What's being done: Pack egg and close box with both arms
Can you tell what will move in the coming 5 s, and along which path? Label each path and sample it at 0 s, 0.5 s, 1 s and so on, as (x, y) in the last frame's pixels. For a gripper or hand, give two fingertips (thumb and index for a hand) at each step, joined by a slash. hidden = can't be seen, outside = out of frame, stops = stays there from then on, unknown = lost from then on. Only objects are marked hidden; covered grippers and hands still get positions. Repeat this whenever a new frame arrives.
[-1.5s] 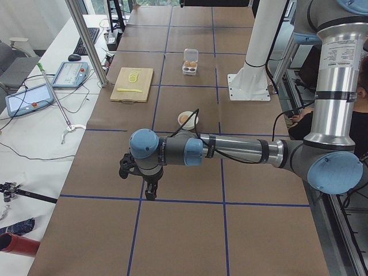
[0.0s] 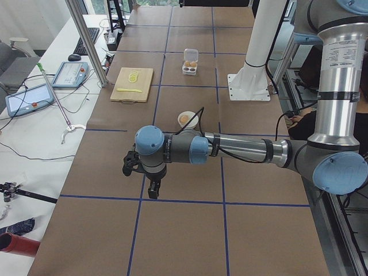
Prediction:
human hand: (293, 116)/(289, 119) (293, 116)/(289, 119) (293, 116)/(289, 119) (293, 116)/(289, 119) (292, 117)/(288, 120) (292, 118)/(288, 123) (292, 119)/(289, 127) (295, 120)/(292, 126) (293, 119)/(290, 126) stops
robot's left gripper: (156, 195)/(161, 174) (158, 198)/(163, 177) (161, 200)/(165, 179) (159, 198)/(164, 178) (154, 192)/(160, 172) (151, 170)/(160, 153) (161, 142)/(168, 126) (175, 117)/(176, 103) (187, 116)/(185, 103) (190, 119)/(187, 108) (189, 121)/(186, 112)

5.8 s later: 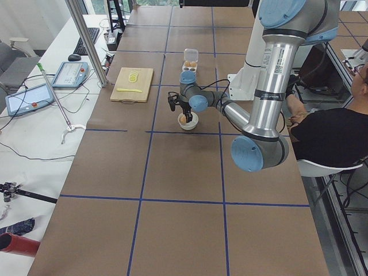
brown egg: (183, 120) (183, 120) (183, 120) (183, 121) (183, 121) (183, 121) (183, 121) (183, 122) (183, 119) (184, 114) (184, 109)
robot's left gripper: (188, 123)/(185, 115) (188, 123)/(185, 116) (188, 123)/(185, 116) (187, 124)/(185, 116) (187, 124)/(185, 117) (187, 125)/(185, 118) (187, 125)/(185, 118) (186, 125)/(184, 120) (186, 125)/(184, 119) (186, 120)/(184, 115) (188, 113)/(186, 107)

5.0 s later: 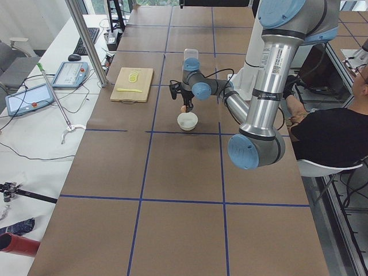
brown egg: (184, 109) (187, 90) (190, 73) (191, 69) (192, 65) (193, 65) (193, 67) stops
human hand: (290, 119)/(288, 126) (290, 119)/(288, 126) (290, 119)/(288, 126) (290, 119)/(288, 126) (290, 119)/(288, 126) (290, 119)/(288, 126) (290, 119)/(288, 126) (290, 119)/(288, 126) (291, 116)/(288, 123) (291, 114)/(287, 119) (291, 113)/(287, 117)
robot's left gripper: (188, 112)/(186, 107) (189, 95)/(188, 90) (193, 75)/(192, 70) (195, 67)/(195, 61) (196, 66)/(195, 61) (196, 67)/(195, 61) (196, 67)/(194, 60) (193, 68)/(192, 61) (183, 79)/(184, 71) (167, 91)/(169, 84) (156, 100)/(159, 93)
robot's right gripper: (183, 10)/(182, 6) (183, 10)/(182, 7) (183, 10)/(182, 7) (183, 10)/(182, 7) (183, 10)/(182, 7) (183, 10)/(182, 7) (183, 10)/(182, 7) (182, 11)/(181, 8) (178, 21)/(179, 18) (182, 39)/(184, 36) (186, 57)/(188, 54)

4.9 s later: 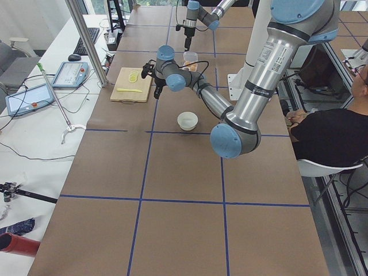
robot's left gripper: (158, 99)/(161, 91) (152, 103)/(156, 96) (143, 125)/(149, 116) (140, 154)/(149, 143) (146, 173)/(157, 157) (159, 189)/(166, 171) (163, 197)/(167, 177) (164, 201)/(167, 180) (165, 201)/(167, 180) (164, 198)/(167, 178) (163, 193)/(167, 173)
robot's right gripper: (186, 54)/(188, 52) (184, 59)/(187, 56) (181, 42)/(185, 39) (179, 21)/(181, 18) (180, 7)/(179, 3) (178, 4)/(178, 0) stops

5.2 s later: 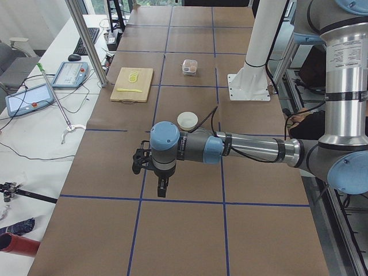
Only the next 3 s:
robot's left gripper: (163, 193)/(166, 173) (164, 194)/(168, 173) (165, 194)/(169, 174) (164, 194)/(169, 174) (166, 196)/(170, 176) (169, 198)/(172, 177) (173, 199)/(175, 179)
robot's right gripper: (177, 4)/outside (178, 5)/(178, 1) (179, 7)/(180, 2) (182, 7)/(181, 3) (185, 7)/(184, 2) stops

